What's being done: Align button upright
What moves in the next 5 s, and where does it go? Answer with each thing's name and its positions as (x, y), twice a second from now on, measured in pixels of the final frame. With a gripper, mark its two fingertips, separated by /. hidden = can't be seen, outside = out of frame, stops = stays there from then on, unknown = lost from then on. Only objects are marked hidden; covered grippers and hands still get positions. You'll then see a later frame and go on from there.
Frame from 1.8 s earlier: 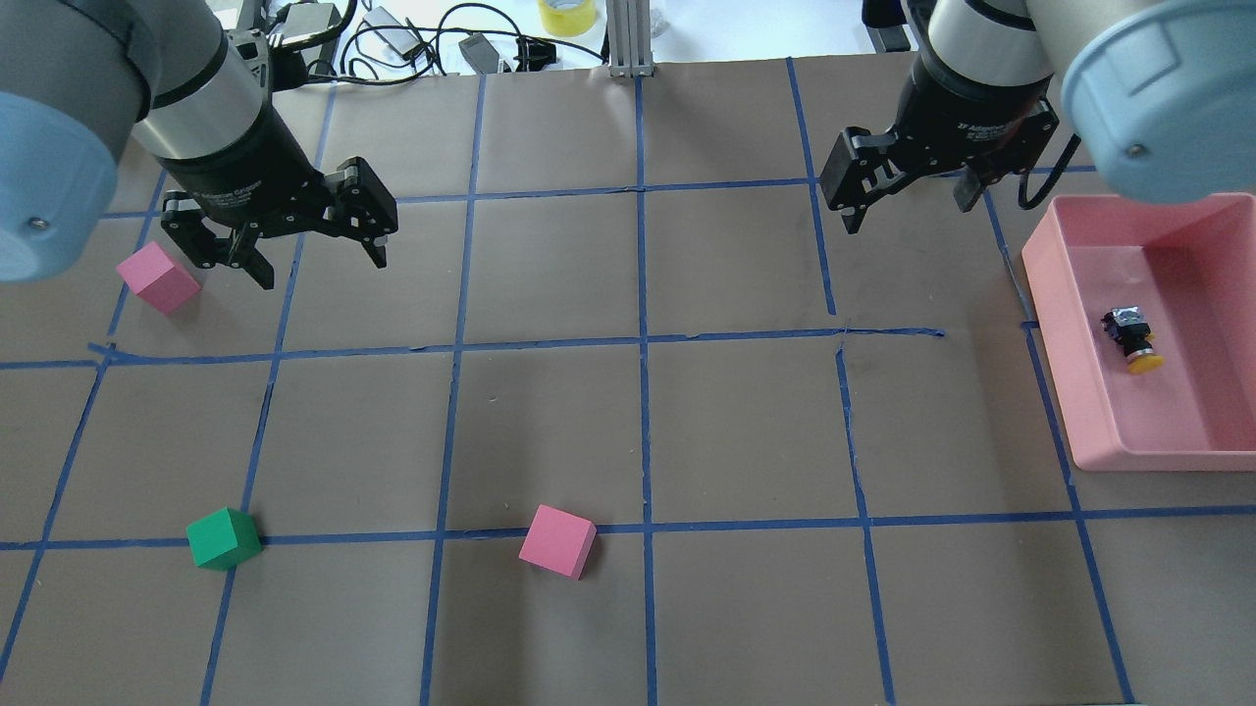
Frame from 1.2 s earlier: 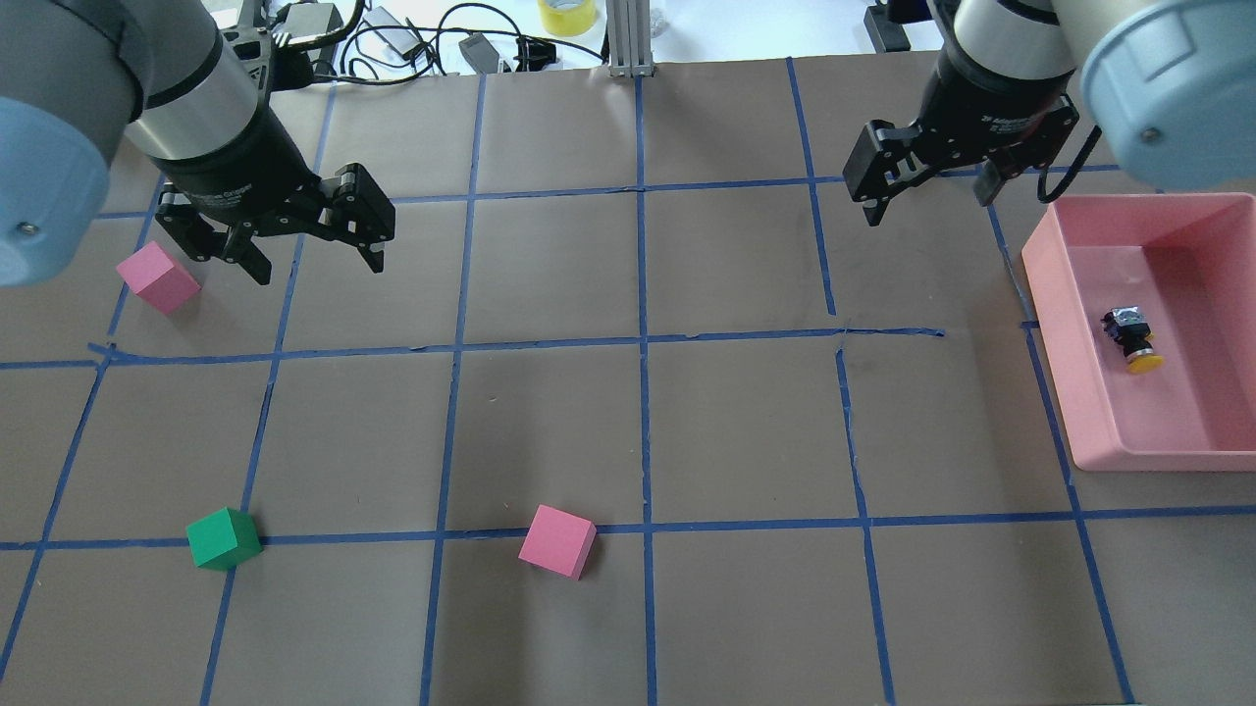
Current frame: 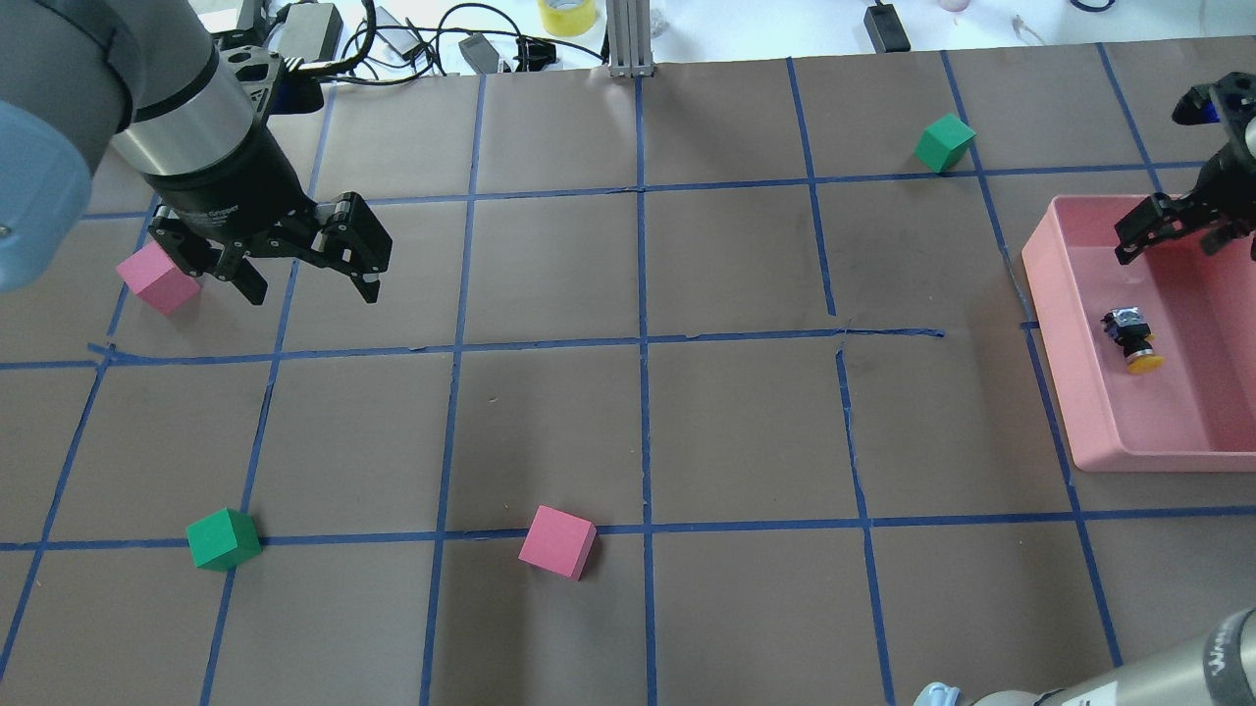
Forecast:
yellow-capped push button: (1132, 339) (1132, 339) (1132, 339) (1132, 339) (1132, 339) (1132, 339) (1132, 339) (1135, 339) (1142, 339) (1149, 339) (1166, 311)
robot's left gripper: (267, 297)/(371, 294) (265, 301)/(369, 298) (265, 304)/(369, 302) (271, 299)/(374, 295) (269, 301)/(371, 297) (266, 301)/(369, 297) (281, 323)/(382, 319) (283, 345)/(383, 341) (251, 339)/(356, 338) (228, 340)/(338, 340) (227, 348)/(337, 349)
robot's right gripper: (1126, 252)/(1206, 244) (1116, 288)/(1187, 283) (1110, 298)/(1181, 293) (1108, 303)/(1178, 298) (1099, 313)/(1169, 308) (1099, 318)/(1169, 313) (1101, 320)/(1171, 315) (1099, 324)/(1169, 320) (1099, 332)/(1165, 327) (1123, 339)/(1158, 336) (1146, 312)/(1182, 309)

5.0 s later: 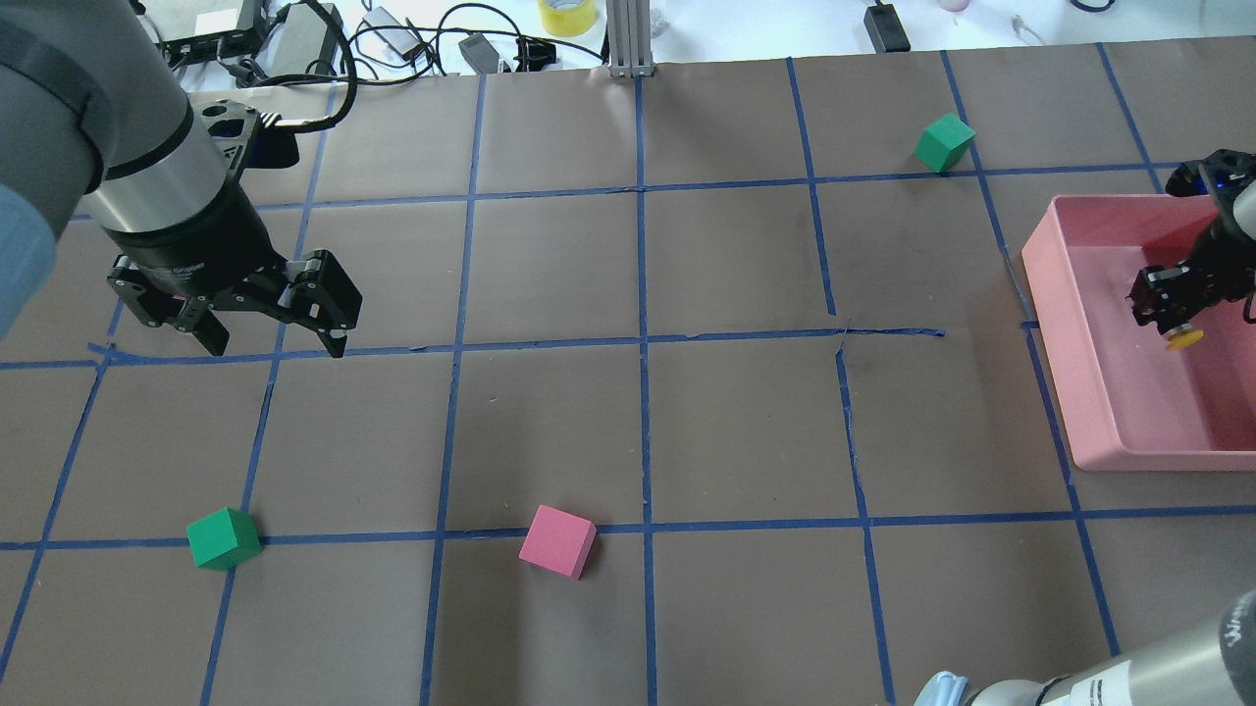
yellow-capped push button: (1174, 318) (1087, 237) (943, 198) (738, 261) (641, 319) (635, 341) (628, 364) stops
robot's left gripper: (228, 348)/(337, 348) (228, 349)/(338, 350) (228, 338)/(336, 346) (233, 368)/(341, 376) (264, 419)/(369, 419) (285, 458)/(386, 456) (314, 471)/(410, 467) (343, 468)/(435, 465) (387, 472)/(474, 472) (449, 460)/(531, 463) (486, 452)/(565, 455)
robot's right gripper: (1143, 316)/(1179, 313) (1144, 220)/(1184, 214) (904, 192)/(945, 188) (687, 258)/(726, 259) (609, 318)/(643, 322) (608, 338)/(642, 343) (612, 353)/(647, 359) (597, 339)/(667, 345) (666, 251)/(743, 253) (842, 182)/(938, 177) (831, 190)/(938, 176)

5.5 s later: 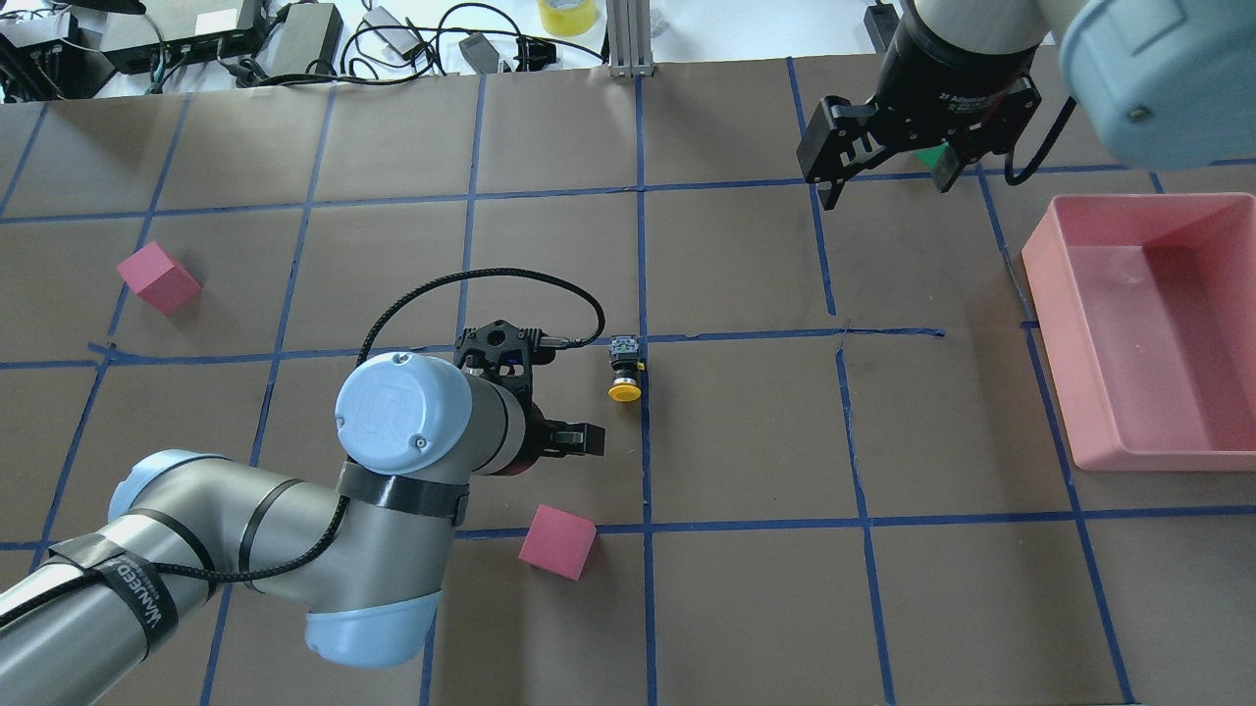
robot's left gripper: (510, 442)/(584, 444) (536, 431)/(608, 432) (553, 410)/(622, 410) (570, 400)/(638, 400) (583, 391)/(649, 390) (593, 386)/(656, 386) (609, 393)/(652, 393) (621, 398)/(651, 396) (623, 395)/(653, 391) (613, 392)/(645, 388) (590, 384)/(622, 375)
robot's right gripper: (828, 200)/(934, 185) (835, 194)/(941, 180) (859, 189)/(965, 178) (860, 190)/(966, 180) stops

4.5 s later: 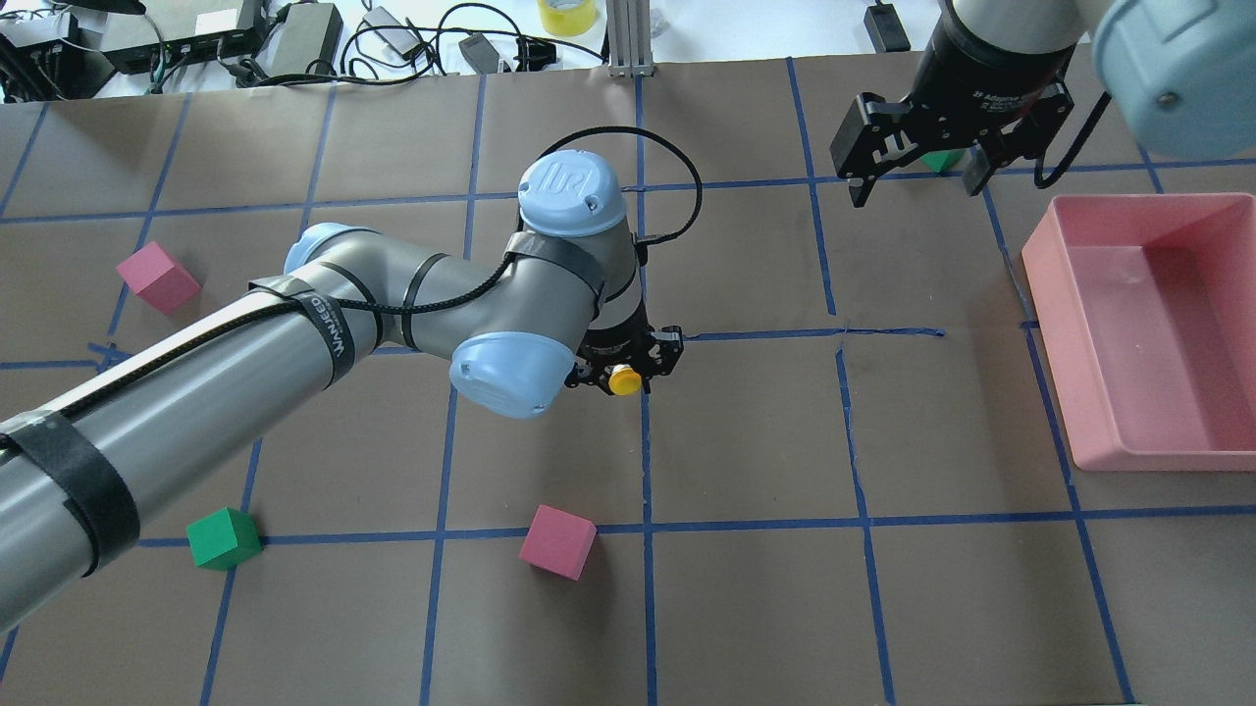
robot's left gripper: (611, 392)/(643, 387) (588, 383)/(621, 373) (599, 398)/(629, 381) (643, 400)/(666, 374) (658, 396)/(674, 367) (649, 392)/(663, 362) (651, 390)/(663, 360) (650, 393)/(661, 364) (640, 400)/(660, 349) (605, 361)/(627, 299) (521, 286)/(552, 217)

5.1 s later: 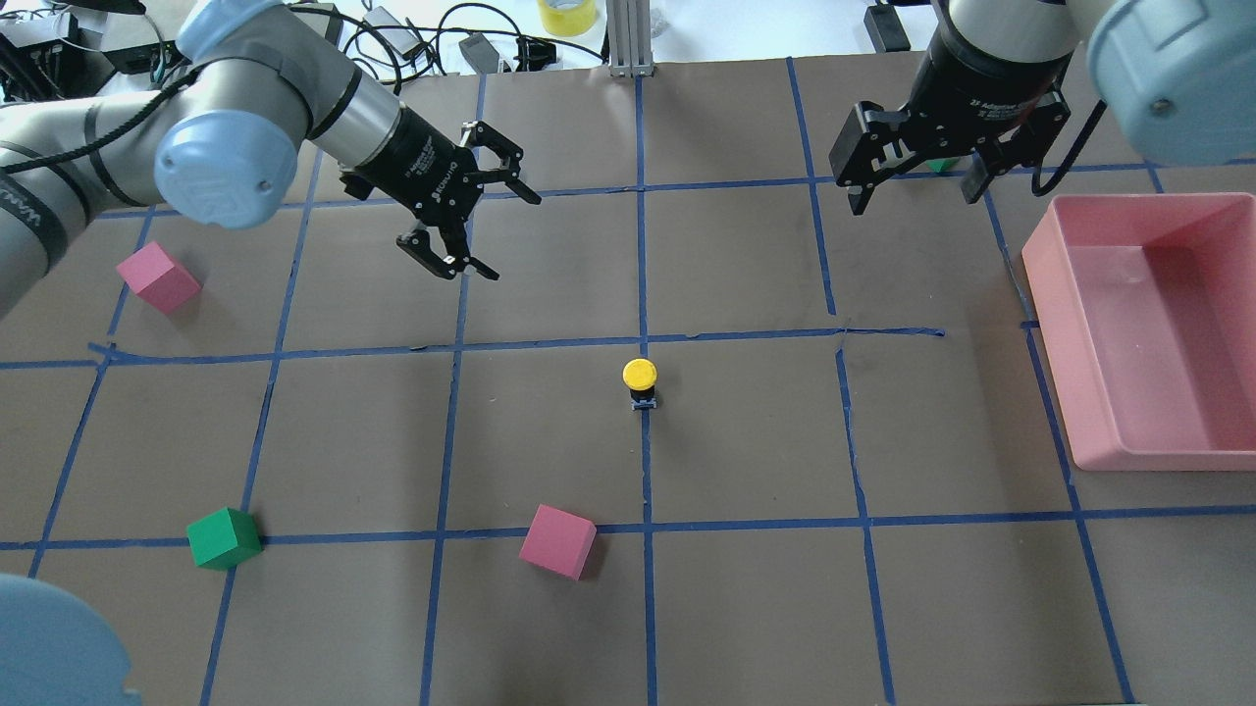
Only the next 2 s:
robot's left gripper: (496, 276)/(533, 207) (325, 243)/(388, 191) (167, 236)/(262, 215) (187, 244)/(289, 232) (251, 250)/(353, 246)

